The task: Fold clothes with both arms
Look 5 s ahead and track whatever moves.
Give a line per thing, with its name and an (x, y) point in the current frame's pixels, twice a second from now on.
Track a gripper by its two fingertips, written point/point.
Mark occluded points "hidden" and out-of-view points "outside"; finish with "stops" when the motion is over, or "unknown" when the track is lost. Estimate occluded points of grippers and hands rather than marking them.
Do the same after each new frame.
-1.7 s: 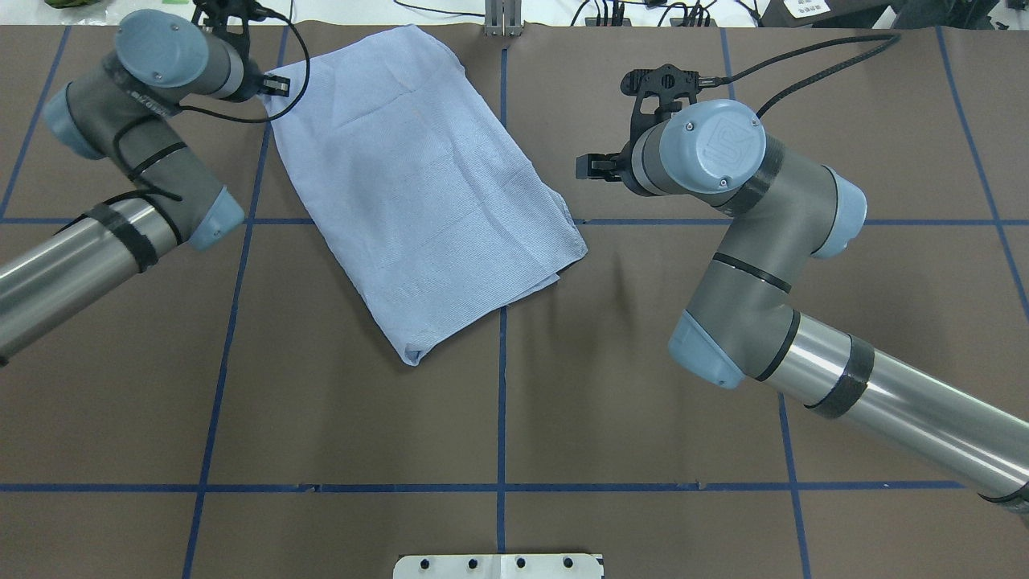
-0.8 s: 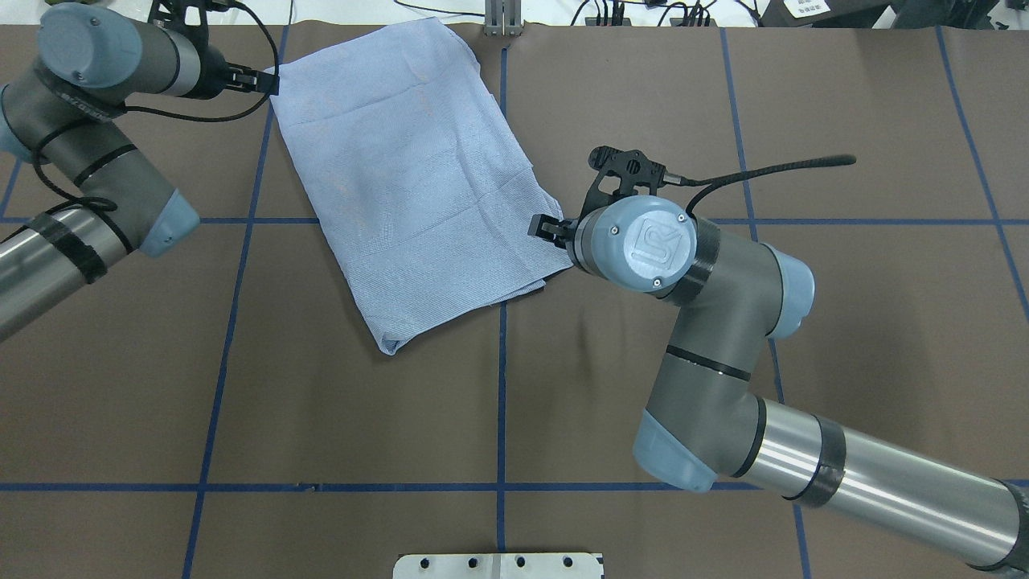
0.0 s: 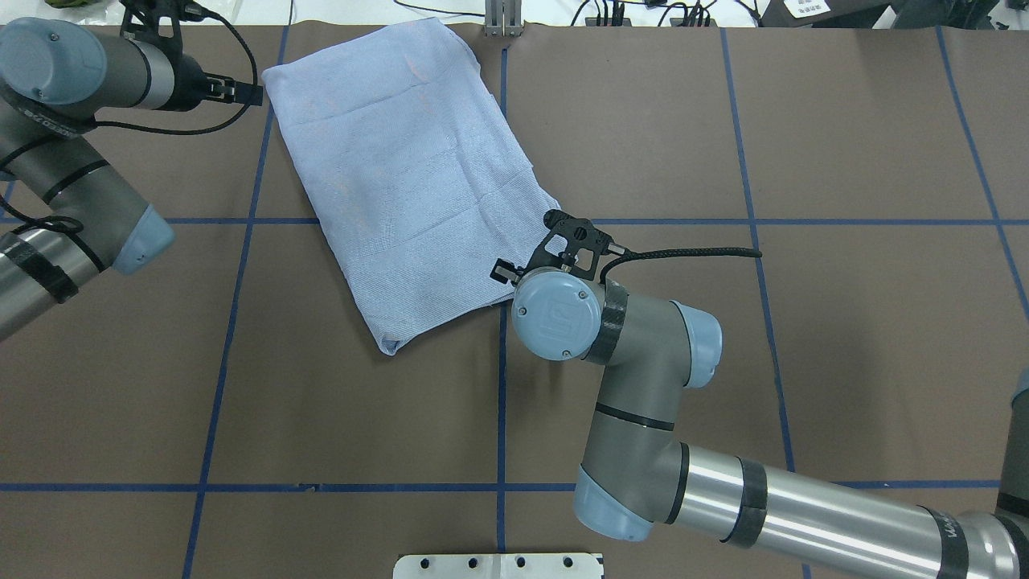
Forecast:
robot's left gripper: (207, 85)/(261, 96) (205, 87)/(259, 98) (204, 88)/(258, 100) (204, 90)/(258, 101) (205, 92)/(259, 104) (205, 93)/(259, 104) (205, 93)/(259, 104) (205, 92)/(259, 104) (208, 92)/(262, 102) (232, 136)/(284, 135) (298, 264)/(344, 243)
robot's right gripper: (520, 275)/(555, 293) (522, 266)/(555, 282) (517, 258)/(549, 274) (512, 259)/(544, 274) (516, 262)/(549, 278) (518, 263)/(551, 278) (518, 266)/(548, 280) (526, 271)/(534, 274) stops

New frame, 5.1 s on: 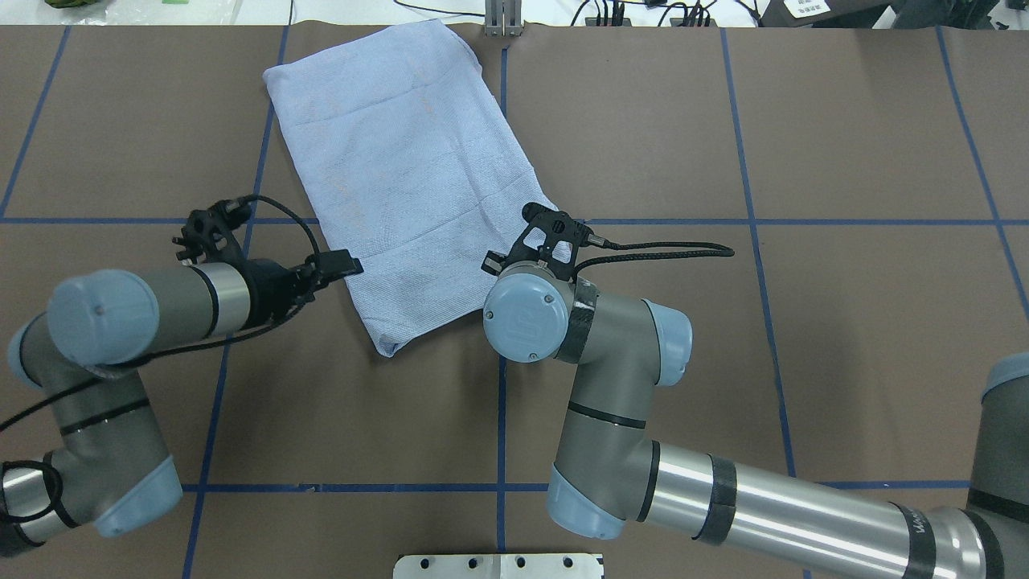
light blue cloth: (415, 182) (415, 182) (415, 182) (415, 182) (424, 190) (461, 245) (487, 300) (483, 288) (474, 257) (467, 240) (458, 224)
robot's left gripper: (312, 286)/(357, 262) (363, 328)/(396, 302) (375, 345)/(405, 322) (380, 343)/(400, 327) (399, 331)/(400, 330) (435, 365)/(436, 364) (444, 421)/(445, 420) (422, 392)/(424, 391) (389, 287)/(390, 286) (381, 207)/(382, 206) (375, 164)/(376, 164)
robot's right gripper: (527, 269)/(528, 270) (524, 268)/(525, 269) (524, 268)/(525, 269) (525, 268)/(526, 269) (533, 276)/(534, 276) (557, 369)/(558, 370) (576, 423)/(577, 424) (556, 374)/(558, 375) (542, 283)/(543, 283) (520, 207)/(521, 207) (515, 174)/(516, 174)

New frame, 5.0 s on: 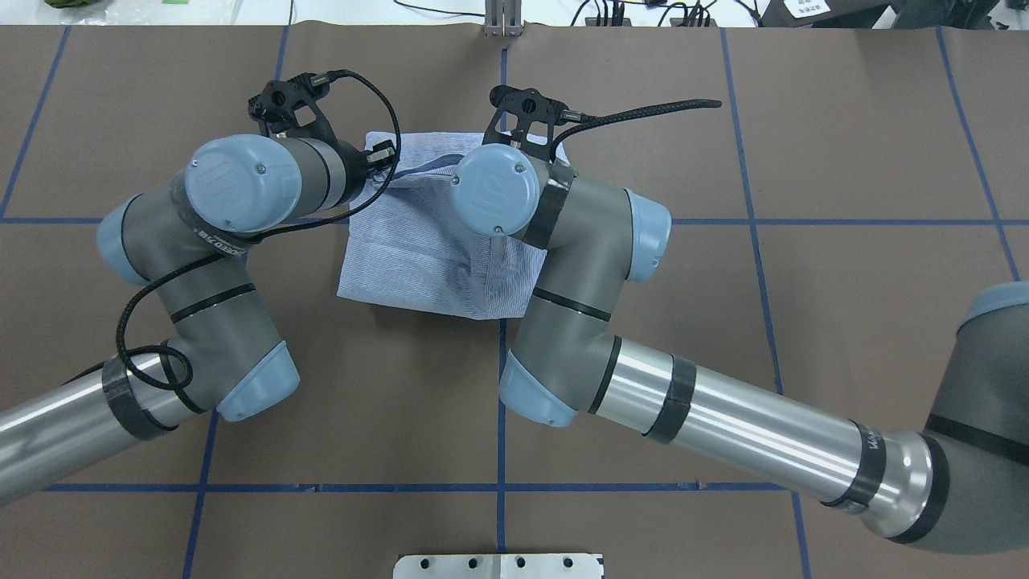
light blue cloth: (458, 225) (455, 209) (458, 198) stops
robot's left gripper: (375, 166)/(376, 165) (378, 144)/(379, 144) (372, 125)/(380, 124) (331, 117)/(381, 113) (231, 127)/(294, 137) (29, 139)/(100, 168) outside outside outside outside outside
robot's right gripper: (515, 175)/(516, 175) (507, 162)/(508, 163) (518, 149)/(520, 149) (511, 118)/(555, 123) (594, 108)/(663, 105) (851, 111)/(925, 88) outside outside outside outside outside

